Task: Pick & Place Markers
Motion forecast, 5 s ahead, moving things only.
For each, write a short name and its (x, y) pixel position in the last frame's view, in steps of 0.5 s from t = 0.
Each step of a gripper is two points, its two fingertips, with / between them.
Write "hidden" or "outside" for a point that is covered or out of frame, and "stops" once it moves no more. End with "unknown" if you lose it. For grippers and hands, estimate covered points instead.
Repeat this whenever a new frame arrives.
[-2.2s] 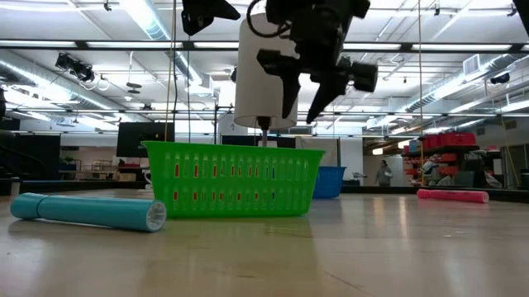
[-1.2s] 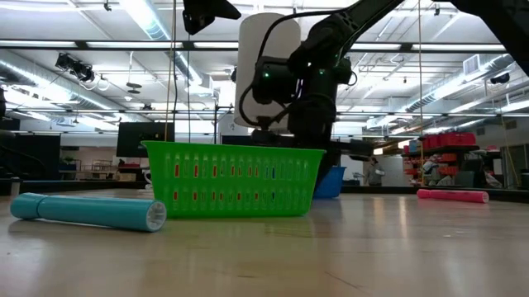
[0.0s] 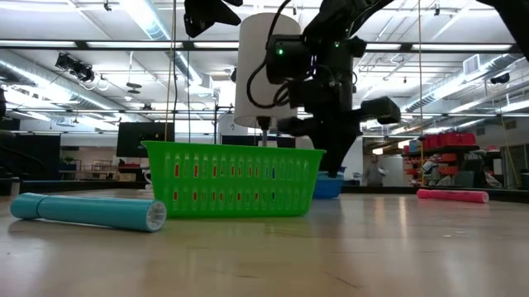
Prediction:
blue marker: (328, 176) hidden (296, 148) hidden hidden hidden hidden hidden hidden hidden hidden
robot's right gripper: (331, 177)/(329, 177) (303, 150)/(301, 150) (299, 150)/(298, 149) (301, 151)/(294, 147) (299, 149)/(293, 144) (342, 122)/(338, 123) (390, 109)/(380, 115) (431, 93)/(415, 102) outside/(512, 76) outside outside

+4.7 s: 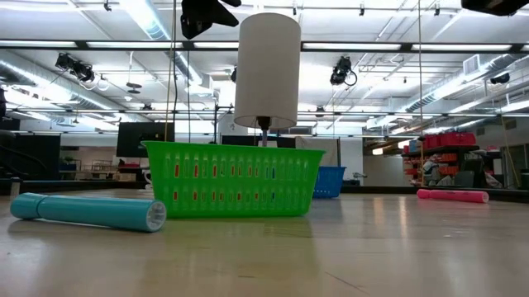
pink marker: hidden hidden hidden hidden hidden hidden (487, 153) (429, 129) (366, 110) (325, 109) (296, 117)
robot's right gripper: outside outside outside outside outside outside outside (434, 138)/(432, 138) (368, 104)/(367, 103) (326, 114)/(326, 114) (299, 112)/(299, 111)

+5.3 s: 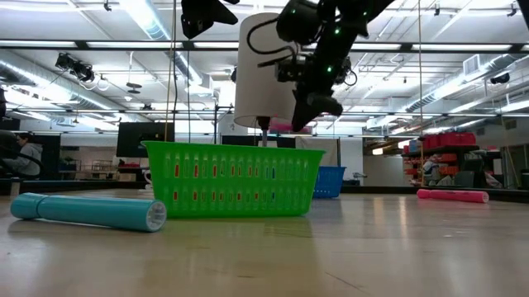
robot's right gripper: (295, 129)/(294, 128) (299, 161)/(299, 160) (303, 168)/(299, 162) (306, 164)/(305, 158) (350, 161)/(357, 157) (350, 153)/(360, 150) (373, 149)/(383, 145) (438, 161)/(450, 157) (457, 170)/(468, 167) (455, 193)/(467, 191) (463, 206)/(471, 205)

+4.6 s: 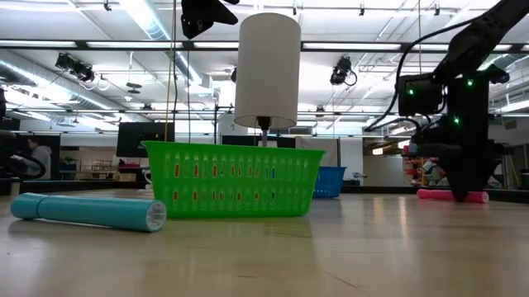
pink flashlight: (453, 196) (447, 191) (441, 177) (428, 125) (387, 82) (309, 10) hidden hidden hidden hidden hidden
robot's left gripper: (236, 20)/(237, 3) (236, 20)/(237, 3) (236, 20)/(237, 3) (236, 20)/(237, 2) (237, 19)/(238, 1) outside outside outside outside outside outside
robot's right gripper: (457, 200)/(469, 198) (465, 206)/(469, 205) (456, 185)/(459, 185) (447, 121)/(450, 122) (404, 95)/(406, 98) outside/(306, 6) outside outside outside outside outside

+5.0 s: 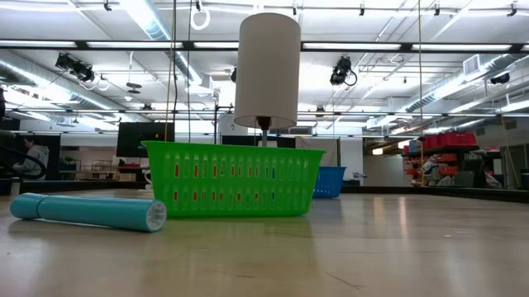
pink flashlight: hidden hidden hidden (223, 17) (234, 62) (239, 123) (239, 173) (239, 200) stops
robot's left gripper: outside outside outside (223, 17)/(223, 11) (225, 60)/(226, 55) (233, 128)/(234, 124) (221, 139)/(222, 131) (234, 105)/(235, 88) outside outside outside
robot's right gripper: outside outside outside outside outside outside outside outside outside/(389, 0) (465, 21)/(479, 45) outside

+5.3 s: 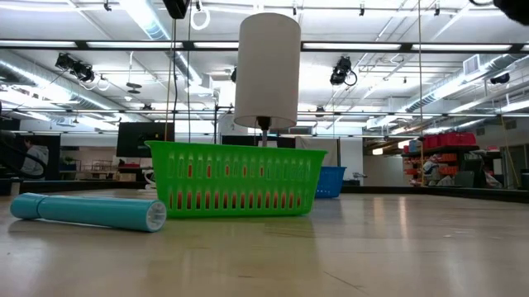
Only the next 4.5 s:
blue flashlight: hidden hidden hidden hidden hidden (478, 100) (393, 38) hidden hidden hidden
robot's right gripper: outside outside outside outside outside outside (375, 35)/(375, 42) outside outside outside

